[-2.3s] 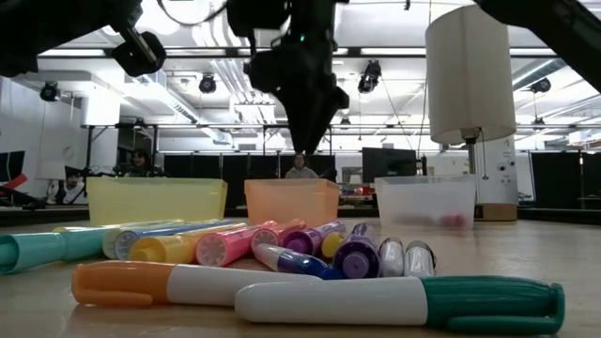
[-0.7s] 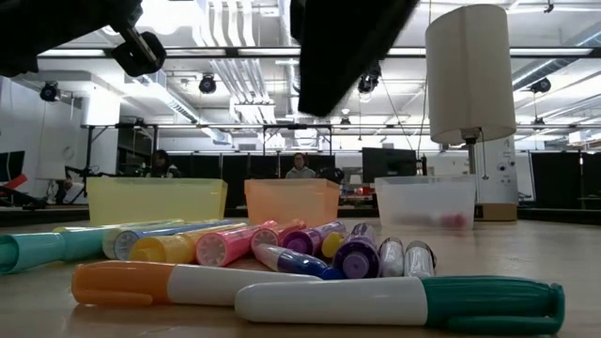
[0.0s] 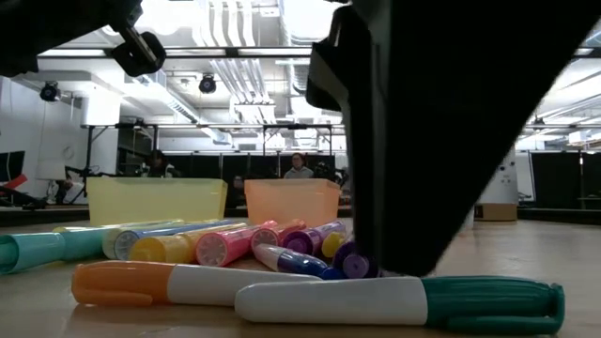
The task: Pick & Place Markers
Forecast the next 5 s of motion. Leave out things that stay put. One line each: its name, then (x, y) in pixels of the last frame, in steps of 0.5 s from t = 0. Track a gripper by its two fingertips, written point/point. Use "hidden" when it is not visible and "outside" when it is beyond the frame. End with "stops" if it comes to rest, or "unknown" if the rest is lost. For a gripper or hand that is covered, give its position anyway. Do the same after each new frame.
white marker with orange cap: (195, 285) (195, 285) (187, 285) (176, 285) stops
robot's right gripper: (408, 265)/(383, 256) (452, 335)/(425, 314) (378, 234)/(374, 233) (320, 135)/(320, 135) (272, 111)/(272, 112) outside/(108, 47) outside/(107, 47) (206, 19)/(260, 87) (403, 62)/(408, 66) (399, 30)/(400, 32) outside

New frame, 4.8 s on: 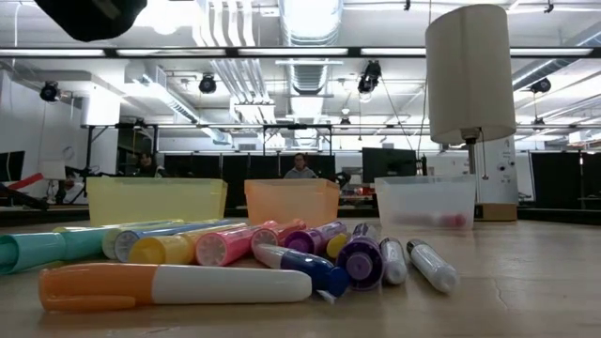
white marker with green cap: hidden hidden hidden hidden hidden hidden hidden hidden hidden (28, 330) (136, 194)
robot's left gripper: outside outside outside outside outside outside outside (29, 53)/outside outside (17, 194)/(8, 194) (140, 103)/(135, 102)
robot's right gripper: outside outside outside outside outside (393, 2)/(391, 7) (405, 29)/(403, 33) stops

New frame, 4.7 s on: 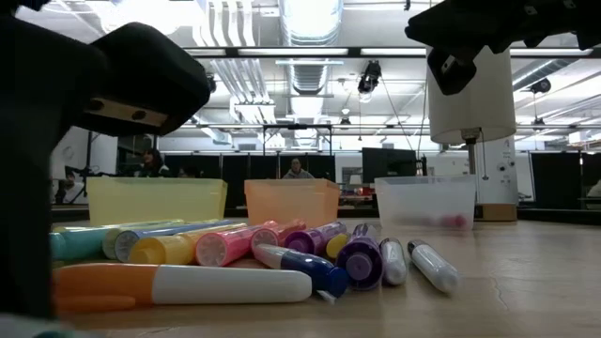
white marker with green cap: (28, 330) (208, 103) (267, 84) (276, 126) (281, 151) (281, 170) (280, 188) hidden hidden hidden hidden
robot's left gripper: (69, 187)/(57, 187) (185, 73)/(183, 72) (244, 75)/(244, 75) (258, 123)/(259, 123) (269, 141)/(270, 140) (265, 157)/(266, 156) (278, 178)/(279, 177) (276, 176)/(284, 172) (275, 107)/(280, 100) (215, 40)/(208, 24) (229, 73)/(221, 54)
robot's right gripper: (407, 30)/(405, 34) (408, 32)/(406, 37) (408, 34)/(406, 39) (408, 34)/(406, 38) (408, 34)/(406, 38) (408, 34)/(406, 38) (408, 34)/(406, 39) (408, 35)/(406, 39) (409, 39)/(407, 43) stops

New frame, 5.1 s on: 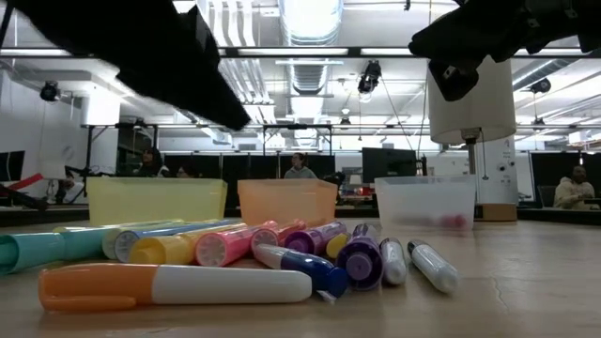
white marker with orange cap: (175, 285) (175, 285) (175, 285) (183, 281) (198, 257) (236, 144) (248, 19) (268, 56) (278, 117) (283, 154) (284, 182)
robot's left gripper: (237, 83)/(228, 63) (225, 173)/(209, 164) (213, 203)/(196, 201) (204, 210)/(195, 210) (208, 200)/(206, 200) (241, 97)/(241, 94) (243, 5)/(244, 2) (262, 55)/(264, 54) (266, 113)/(267, 112) (279, 166)/(280, 165) (280, 188)/(284, 187)

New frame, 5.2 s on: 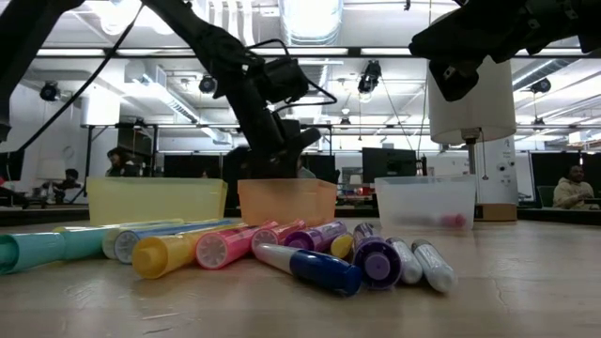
white marker with blue cap: (308, 268) (308, 268) (308, 268) (308, 268) (308, 268) (310, 268) (310, 260) (299, 223) (280, 134) (266, 10) (294, 68)
robot's left gripper: (278, 186)/(286, 184) (284, 152)/(293, 148) (285, 107)/(283, 102) (247, 47)/(218, 36) (263, 90)/(228, 86) (290, 168)/(256, 176) (306, 200)/(277, 210) (284, 208)/(281, 209) (271, 74)/(269, 73) outside (278, 70)/(278, 70)

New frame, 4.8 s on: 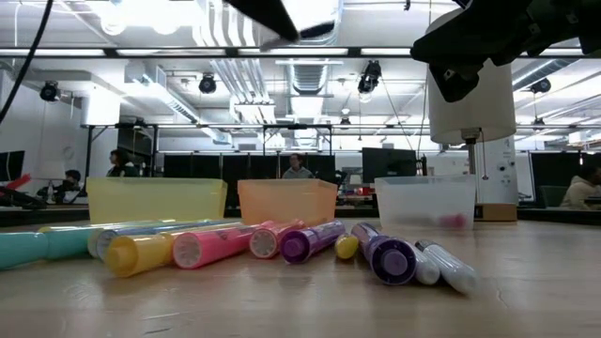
white marker with blue cap: (297, 37) (290, 115) (285, 151) (284, 165) (293, 178) (291, 191) (291, 192) hidden hidden hidden hidden
robot's left gripper: (280, 35)/(280, 35) (276, 108)/(276, 108) (274, 144)/(275, 144) (272, 152)/(273, 152) (286, 168)/(286, 168) (291, 185)/(292, 184) (289, 184)/(290, 184) (281, 185)/(288, 183) (290, 147)/(295, 145) (303, 92)/(304, 85) outside

